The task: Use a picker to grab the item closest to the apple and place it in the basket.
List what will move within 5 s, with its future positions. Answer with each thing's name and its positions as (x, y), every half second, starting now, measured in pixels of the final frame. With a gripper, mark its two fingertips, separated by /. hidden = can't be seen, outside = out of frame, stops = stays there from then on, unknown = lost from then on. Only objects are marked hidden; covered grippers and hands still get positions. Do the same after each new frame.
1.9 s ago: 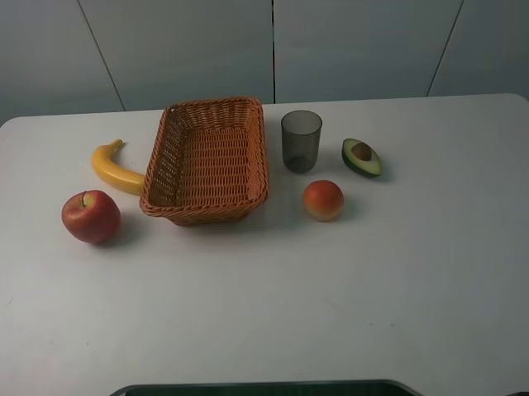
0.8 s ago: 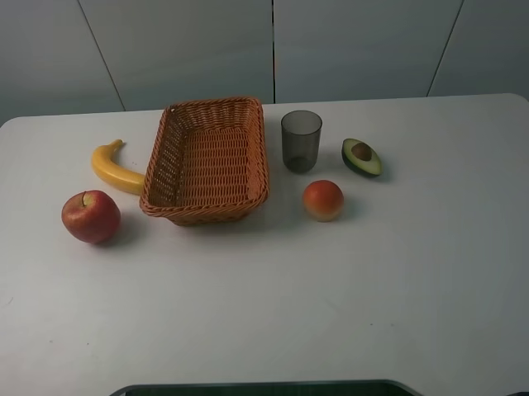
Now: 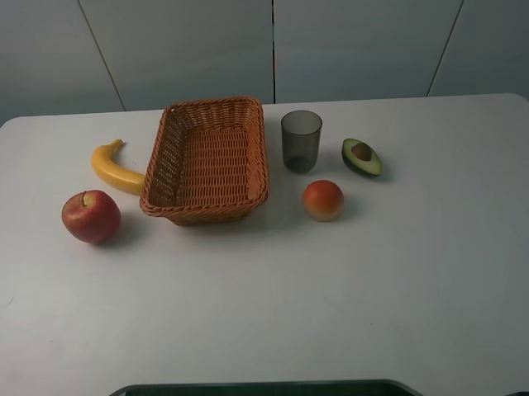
yellow banana: (115, 170) (115, 170) (115, 170) (115, 170) (115, 170) (115, 170) (122, 172) (126, 171) (126, 169) (122, 158) (110, 110)
black robot gripper: outside (0, 81)/(23, 73) (41, 117)/(88, 108) (75, 153)/(124, 140) (89, 178)/(135, 163) (97, 187)/(141, 172) (108, 184)/(136, 175) (112, 182)/(135, 175) (114, 180)/(136, 173) (109, 170)/(131, 162) (96, 121)/(121, 115)

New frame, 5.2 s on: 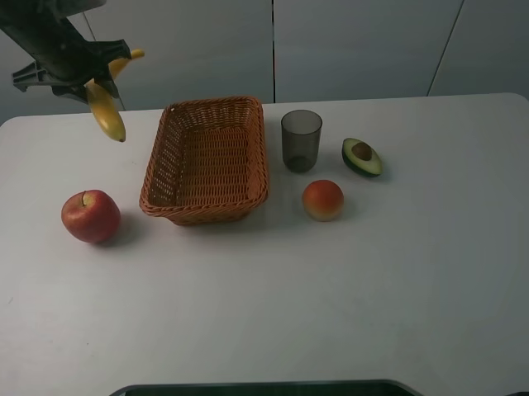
yellow banana: (106, 93) (171, 106) (200, 130) (205, 148) (208, 157) stops
black robot gripper: (91, 104)/(118, 98) (154, 114)/(180, 110) (183, 137)/(208, 133) (181, 142)/(217, 137) (132, 123)/(181, 117) (39, 84)/(96, 80) (4, 91)/(56, 86) outside outside outside outside

